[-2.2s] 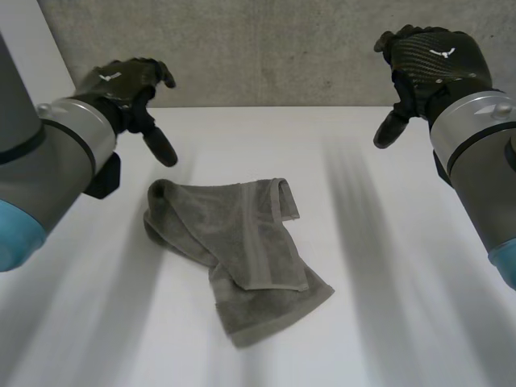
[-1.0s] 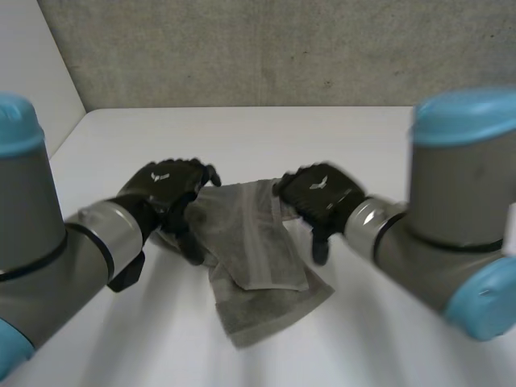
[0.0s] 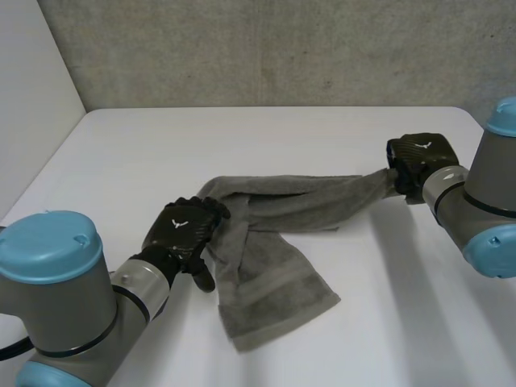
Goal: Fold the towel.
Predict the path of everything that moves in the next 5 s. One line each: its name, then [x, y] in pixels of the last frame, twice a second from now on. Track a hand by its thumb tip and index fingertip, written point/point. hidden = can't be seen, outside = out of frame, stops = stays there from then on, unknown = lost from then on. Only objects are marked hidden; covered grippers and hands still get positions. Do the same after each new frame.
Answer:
grey towel: [277, 239] [284, 237] [282, 237] [277, 238] [276, 239] [277, 237] [278, 235] [280, 230] [278, 157] [275, 84] [275, 82]
left robot hand: [209, 289]/[227, 216] [257, 340]/[292, 269] [250, 329]/[272, 293] [207, 278]/[220, 256] [225, 306]/[255, 252] [237, 317]/[268, 268] [244, 319]/[268, 285] [239, 308]/[260, 278] outside outside outside
right robot hand: [401, 190]/[393, 168] [418, 191]/[411, 169] [418, 195]/[410, 174] [418, 193]/[410, 171] [418, 193]/[410, 171] [417, 195]/[408, 173] [416, 198]/[407, 177] [416, 200]/[407, 178] outside outside outside

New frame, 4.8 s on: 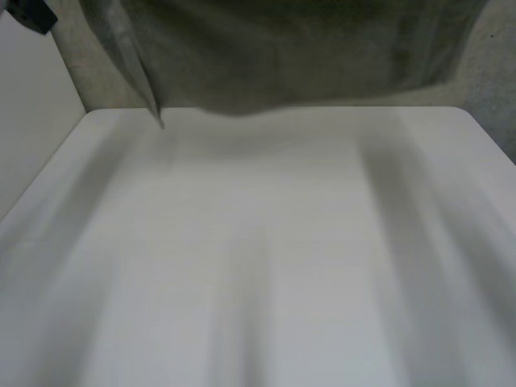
grey towel: [274, 40] [276, 146] [277, 209] [277, 211] [275, 211] [273, 211] stops
left robot hand: outside outside [159, 263]/[186, 195] [197, 286]/[215, 220] [172, 278]/[181, 219] [143, 262]/[155, 230] [135, 245]/[148, 204] [129, 252]/[135, 202] [129, 254]/[134, 210] [129, 256]/[134, 218] [119, 245]/[127, 228]
right robot hand: outside outside [398, 254]/[373, 221] [398, 267]/[371, 232] [397, 273]/[369, 237] [396, 275]/[369, 238] [397, 276]/[369, 240] [397, 277]/[369, 241] [397, 278]/[369, 242] [397, 280]/[369, 244] [409, 257]/[383, 219]

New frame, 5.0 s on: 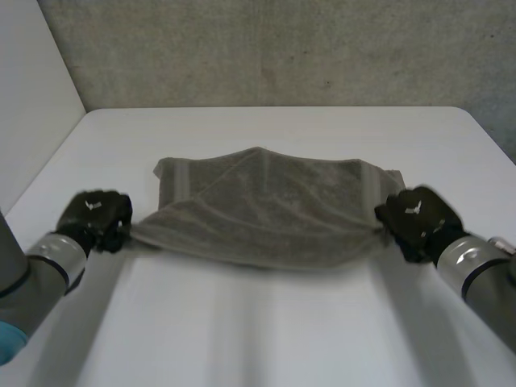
grey towel: [270, 210] [305, 175] [289, 133] [255, 82] [262, 158] [268, 219] [268, 219] [268, 215] [265, 200] [271, 219] [273, 222]
left robot hand: [119, 245]/[127, 228] [100, 135]/[107, 114] [99, 104]/[107, 82] [93, 90]/[106, 66] [119, 187]/[140, 162] [137, 264]/[163, 238] [123, 265]/[146, 241] [121, 254]/[140, 232] [116, 215]/[125, 198] [126, 253]/[144, 233] [128, 251]/[144, 231]
right robot hand: [409, 257]/[383, 219] [449, 120]/[426, 83] [426, 93]/[404, 57] [412, 110]/[388, 70] [403, 194]/[379, 156] [397, 262]/[373, 224] [398, 263]/[374, 226] [402, 257]/[378, 219] [416, 231]/[392, 190] [414, 254]/[390, 216] [419, 252]/[395, 214]

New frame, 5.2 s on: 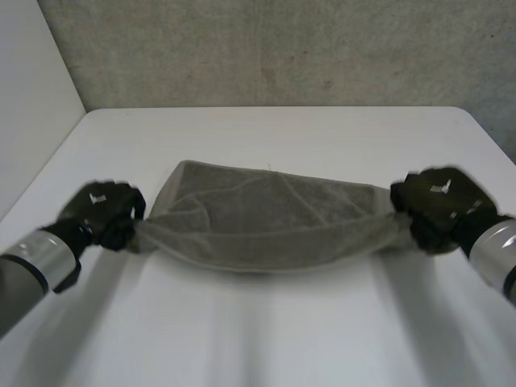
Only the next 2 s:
grey towel: [273, 219] [280, 181] [267, 132] [250, 135] [261, 198]
left robot hand: [127, 240]/[139, 220] [116, 140]/[126, 120] [104, 83]/[113, 63] [112, 143]/[122, 124] [134, 227]/[144, 210]
right robot hand: [423, 244]/[398, 206] [420, 135]/[398, 98] [410, 90]/[389, 53] [399, 169]/[375, 133] [399, 244]/[377, 210]

